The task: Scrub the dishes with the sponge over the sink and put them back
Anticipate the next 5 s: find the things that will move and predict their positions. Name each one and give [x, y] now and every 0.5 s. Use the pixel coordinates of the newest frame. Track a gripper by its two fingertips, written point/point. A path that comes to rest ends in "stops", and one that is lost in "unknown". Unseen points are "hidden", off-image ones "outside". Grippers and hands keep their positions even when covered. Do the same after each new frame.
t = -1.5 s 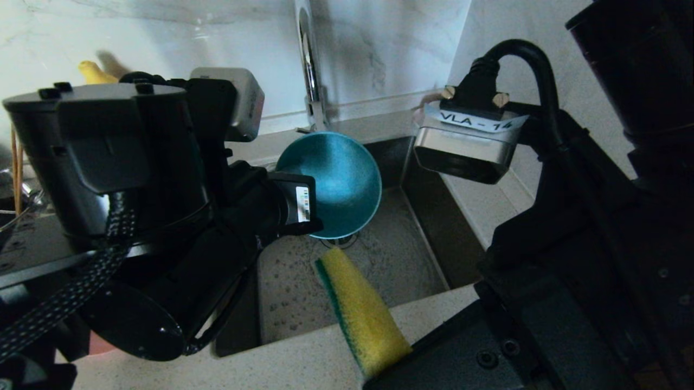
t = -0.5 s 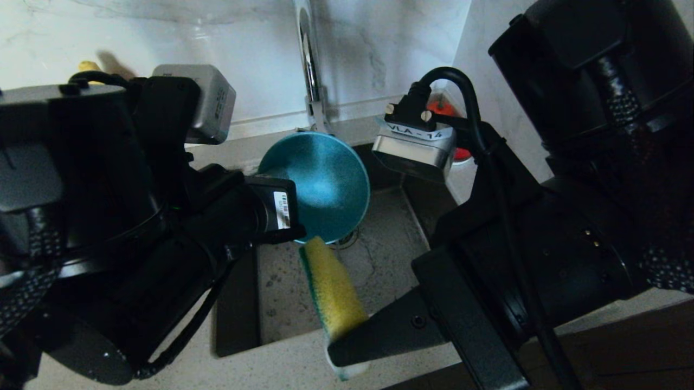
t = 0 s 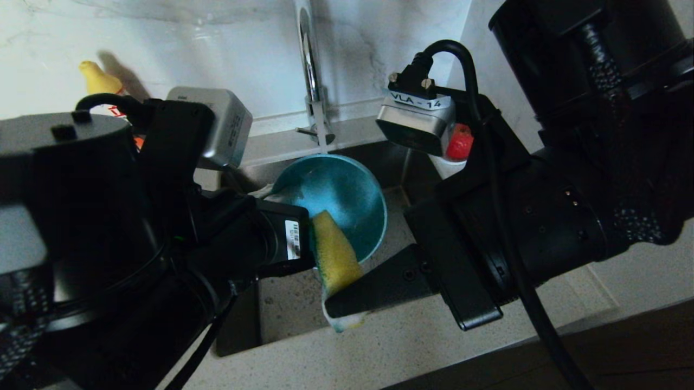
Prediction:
blue bowl: [326, 211] [331, 221] [336, 231] [339, 239] [338, 244] [336, 244] [340, 228] [339, 208] [336, 196] [331, 196] [328, 205]
yellow and green sponge: [337, 269] [344, 254] [351, 240] [357, 229] [362, 225] [360, 222] [351, 232] [347, 236] [345, 236] [351, 224] [360, 206]
robot's left gripper: [289, 187]/[291, 188] [286, 186]/[288, 186] [295, 194]/[297, 195] [302, 209]/[304, 209] [300, 214]/[303, 214] [297, 214]/[300, 215] [300, 199]/[302, 199] [301, 182]/[304, 183] [299, 174]/[301, 174] [292, 171]/[295, 171] [289, 183]/[292, 184]
robot's right gripper: [297, 285]/[299, 284] [318, 255]/[320, 255] [323, 236]/[325, 236] [313, 219]/[315, 220] [332, 198]/[333, 199] [343, 198]/[345, 199] [327, 239]/[328, 239] [311, 248]/[313, 248] [312, 251]/[313, 251] [327, 233]/[328, 234] [342, 192]/[343, 192]

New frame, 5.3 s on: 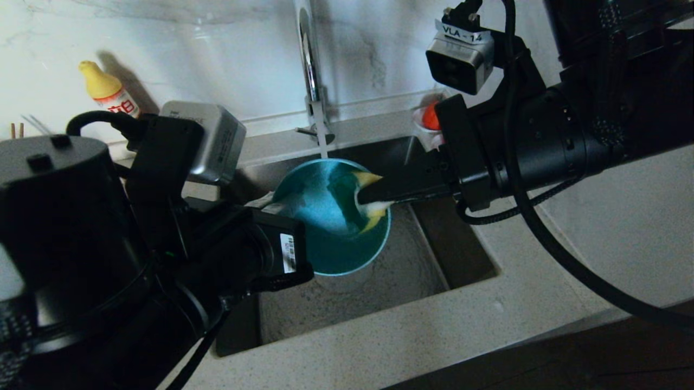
blue bowl: [331, 217] [333, 221] [330, 217] [330, 203] [328, 196] [326, 193] [326, 203] [321, 225] [309, 254] [296, 287] [291, 264]
yellow and green sponge: [359, 203] [355, 201] [343, 217] [329, 238] [327, 252] [353, 225] [359, 200] [368, 200] [435, 174] [507, 159] [538, 165]
robot's left gripper: [292, 196]/[295, 196] [294, 202]/[297, 203] [292, 190]/[295, 191] [292, 179]/[295, 179] [291, 172]/[294, 173] [289, 171]/[291, 171] [288, 178]/[291, 178] [286, 205]/[289, 205] [278, 225]/[280, 226] [268, 276]/[270, 276] [262, 262]/[264, 261]
robot's right gripper: [341, 171]/[342, 171] [337, 159]/[338, 160] [311, 213]/[312, 213] [298, 250]/[300, 250] [285, 275]/[287, 275] [327, 240]/[328, 241] [346, 177]/[347, 177] [357, 162]/[358, 163] [412, 167]/[413, 168] [499, 141]/[500, 142] [533, 149]/[533, 150]

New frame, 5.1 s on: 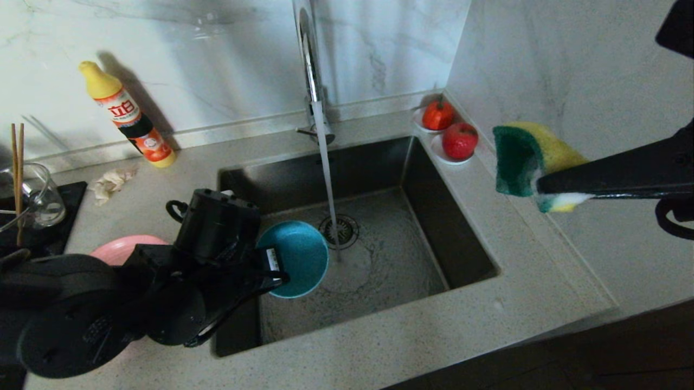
blue bowl: [291, 259] [299, 235] [306, 217] [313, 205] [313, 202] [311, 203] [309, 219] [309, 225] [311, 220] [314, 215] [309, 223]
yellow and green sponge: [541, 167] [547, 179] [551, 186] [554, 191] [555, 196] [556, 202] [555, 203] [554, 204] stops
robot's left gripper: [265, 259]/[267, 258] [280, 233]/[281, 233] [280, 224]/[281, 223] [292, 216]/[294, 215] [291, 212]/[292, 211] [291, 215]/[292, 214] [288, 230]/[289, 229] [287, 237]/[288, 236] [291, 233]/[292, 232] [295, 229]/[296, 228] [290, 236]/[291, 235]
robot's right gripper: [531, 155]/[531, 156] [535, 176]/[535, 176] [542, 175]/[541, 176] [546, 180]/[546, 181] [542, 193]/[542, 194] [546, 198]/[545, 198] [546, 199]/[545, 200] [546, 201]/[546, 202] [539, 206]/[538, 207] stops

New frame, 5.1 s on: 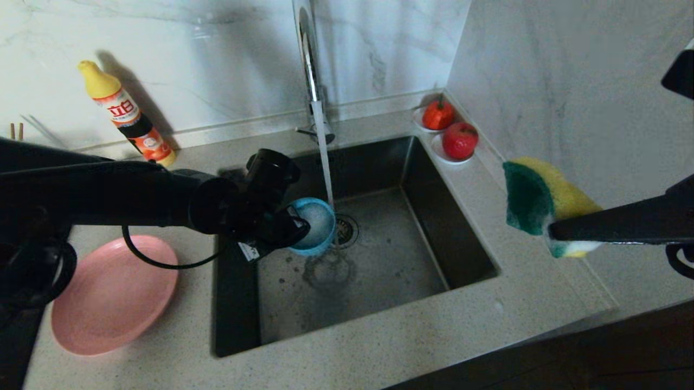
blue bowl: [307, 226] [277, 217] [250, 206] [248, 183] [243, 159] [230, 134] [217, 109] [201, 93] [186, 76] [197, 110] [224, 189]
yellow and green sponge: [552, 207] [558, 213] [564, 219] [563, 225] [561, 229] [559, 226] [556, 223] [557, 223] [557, 222] [557, 223] [566, 230]
robot's left gripper: [286, 239]/[287, 238] [250, 234]/[252, 233] [221, 208]/[223, 208] [218, 168]/[220, 168] [214, 148]/[216, 148] [205, 123]/[207, 123] [178, 89]/[180, 89] [143, 51]/[146, 51] [121, 22]/[125, 22] [154, 92]/[157, 92] [202, 195]/[205, 195]
robot's right gripper: [541, 204]/[541, 204] [543, 209]/[543, 210] [556, 219]/[556, 219] [553, 230]/[552, 231] [551, 232]/[551, 232] [543, 227]/[542, 227] [547, 223]/[547, 224] [548, 221]/[548, 221] [549, 220]/[549, 221] [547, 223]/[546, 223] [557, 229]/[556, 229]

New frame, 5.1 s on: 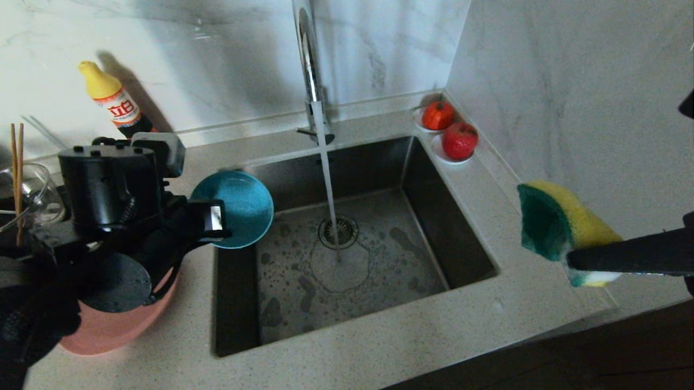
blue bowl: [231, 209] [150, 205] [49, 218] [13, 230] [5, 245] [2, 265] [2, 287] [1, 293] stops
yellow and green sponge: [568, 232] [571, 237] [571, 241] [566, 244] [562, 245] [560, 247] [560, 249] [562, 249] stops
robot's left gripper: [201, 199]/[204, 199] [121, 212]/[123, 212] outside/[1, 232] outside outside outside outside outside outside outside outside/[30, 280]
robot's right gripper: [560, 234]/[560, 234] [564, 240]/[564, 240] [560, 243]/[560, 243] [554, 246]/[555, 247] [549, 250]/[550, 250] [548, 251]/[548, 251] [547, 254]/[547, 254] [548, 254]/[548, 254] [549, 257]/[549, 257] stops

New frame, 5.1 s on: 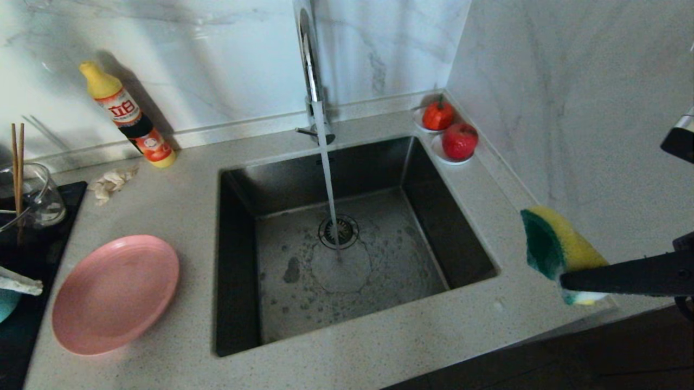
robot's left gripper: outside/[35, 284] outside/[61, 306] [10, 374]/[72, 317] [33, 367]/[85, 312] [44, 342]/[87, 291] [49, 324]/[86, 275] [50, 320]/[88, 277] [56, 318]/[92, 278] [60, 319]/[95, 280] [69, 321]/[104, 283] [79, 315]/[99, 294]

